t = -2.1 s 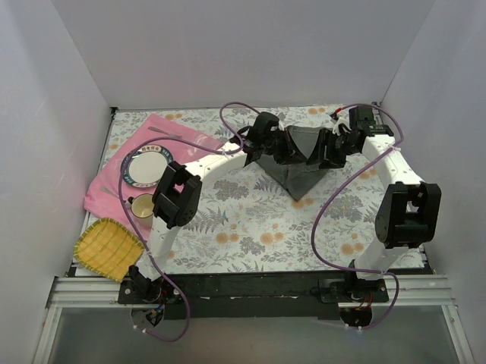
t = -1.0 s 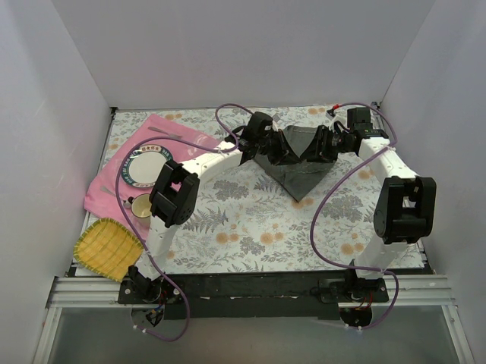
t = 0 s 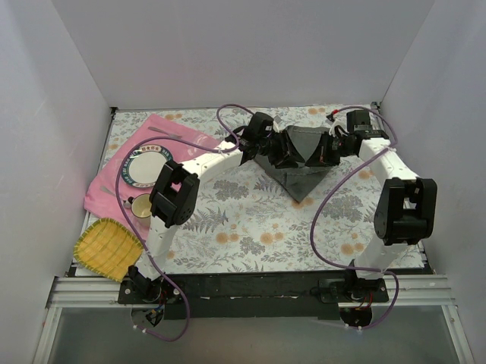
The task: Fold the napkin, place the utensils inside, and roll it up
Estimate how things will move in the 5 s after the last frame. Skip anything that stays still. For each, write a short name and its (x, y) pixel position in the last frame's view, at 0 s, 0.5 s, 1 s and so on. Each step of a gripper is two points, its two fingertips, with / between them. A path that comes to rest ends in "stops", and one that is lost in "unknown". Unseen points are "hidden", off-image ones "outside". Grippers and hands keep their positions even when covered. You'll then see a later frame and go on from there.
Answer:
dark grey napkin: (299, 160) (305, 165) (309, 171) (307, 169) (305, 165) (303, 162) (302, 160) (301, 159) (299, 158) stops
robot's left gripper: (297, 165)/(304, 161) (288, 160)/(299, 152) (284, 167)/(295, 160) (281, 169)/(292, 161) (270, 166)/(281, 158) (264, 164)/(275, 156) (263, 166)/(274, 157) (261, 165)/(272, 156) (259, 163)/(269, 154) stops
robot's right gripper: (307, 164)/(307, 164) (353, 198)/(353, 198) (356, 224)/(356, 224) (336, 197)/(336, 197) (305, 166)/(305, 166) (294, 149)/(294, 149) (292, 143)/(292, 143) (285, 136)/(285, 136) (279, 141)/(279, 141) (269, 148)/(269, 148) (258, 147)/(263, 147)

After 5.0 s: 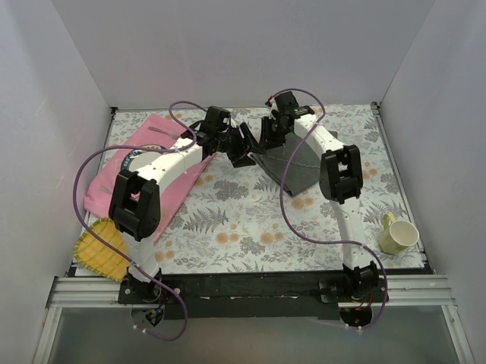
robot's left gripper: (255, 163)/(266, 153) (267, 155)/(272, 149) (270, 154)/(274, 150) (262, 160)/(266, 157) (264, 146)/(269, 141) (245, 152)/(253, 143) (234, 182)/(240, 175) (236, 185)/(241, 177) (228, 190)/(233, 182) (224, 187)/(228, 179) (223, 190)/(229, 179)
robot's right gripper: (258, 148)/(264, 148) (313, 143)/(322, 145) (320, 161)/(322, 162) (323, 165)/(324, 165) (323, 165)/(326, 166) (282, 168)/(300, 160) (279, 189)/(286, 183) (281, 191)/(288, 184) (280, 188)/(285, 183) (282, 187)/(285, 183) (284, 185)/(284, 185)

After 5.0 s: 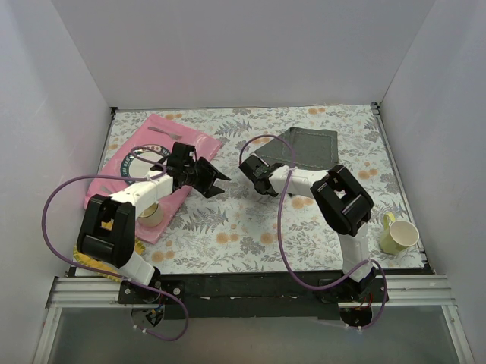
robot's left gripper: (223, 190)/(229, 179) (231, 193)/(238, 179) (252, 188)/(260, 174) (254, 184)/(261, 171) (246, 180)/(253, 168) (241, 183)/(247, 171) (241, 181)/(249, 168) (256, 178)/(265, 163) (264, 174)/(271, 163) (266, 171)/(267, 169) (265, 172)/(267, 170)
robot's right gripper: (284, 185)/(284, 185) (279, 187)/(279, 187) (282, 185)/(282, 185) (279, 186)/(280, 185) (272, 182)/(279, 176) (272, 181)/(276, 177) (275, 177)/(275, 177) (276, 176)/(276, 176) (274, 178)/(274, 178) (274, 180)/(276, 179) (265, 181)/(277, 173)

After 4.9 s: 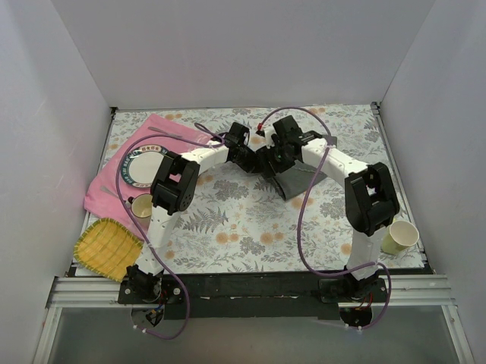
robot's left gripper: (265, 172)/(266, 170) (266, 173)/(267, 171) (266, 174)/(267, 173) (266, 175)/(267, 173) (266, 176)/(267, 174) (265, 175)/(266, 174) (255, 173)/(261, 165) (250, 171)/(259, 162) (268, 173)/(270, 171) (271, 175)/(272, 174) (271, 175)/(273, 174)
robot's right gripper: (265, 177)/(277, 170) (269, 186)/(281, 176) (272, 178)/(279, 172) (269, 180)/(280, 171) (267, 181)/(278, 173) (271, 175)/(272, 174) (270, 175)/(270, 175) (271, 176)/(271, 176) (273, 180)/(273, 180) (274, 181)/(274, 181) (275, 177)/(278, 179)

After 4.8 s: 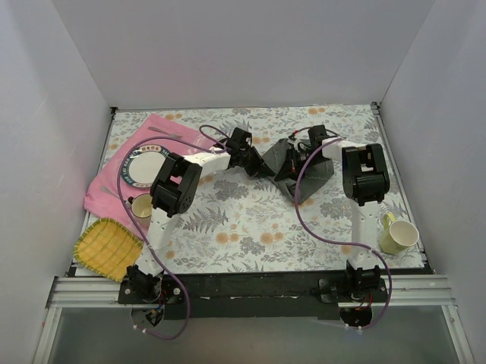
robot's right gripper: (276, 180)/(276, 180) (279, 169)/(291, 168) (279, 187)/(294, 178) (282, 189)/(294, 180) (294, 186)/(297, 184) (295, 186)/(296, 186) (299, 192)/(305, 189) (301, 192)/(310, 188) (270, 184)/(282, 173) (274, 187)/(283, 178) (278, 183)/(282, 180)

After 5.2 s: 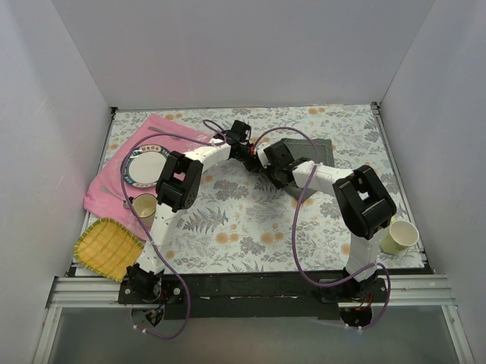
dark grey napkin: (298, 167) (296, 170) (290, 175) (284, 179) stops
robot's left gripper: (271, 173)/(272, 171) (243, 156)/(249, 149) (252, 190)/(263, 180) (249, 190)/(254, 186) (252, 187)/(260, 179) (259, 173)/(260, 171) (258, 185)/(260, 184) (261, 187)/(262, 185) stops
robot's right gripper: (279, 181)/(279, 181) (276, 180)/(276, 180) (261, 191)/(261, 191) (261, 194)/(261, 194) (264, 195)/(264, 195) (264, 194)/(264, 194) (267, 194)/(267, 194) (282, 194)/(287, 194) (297, 206)/(299, 205) (267, 194)/(278, 185) (262, 198)/(271, 189)

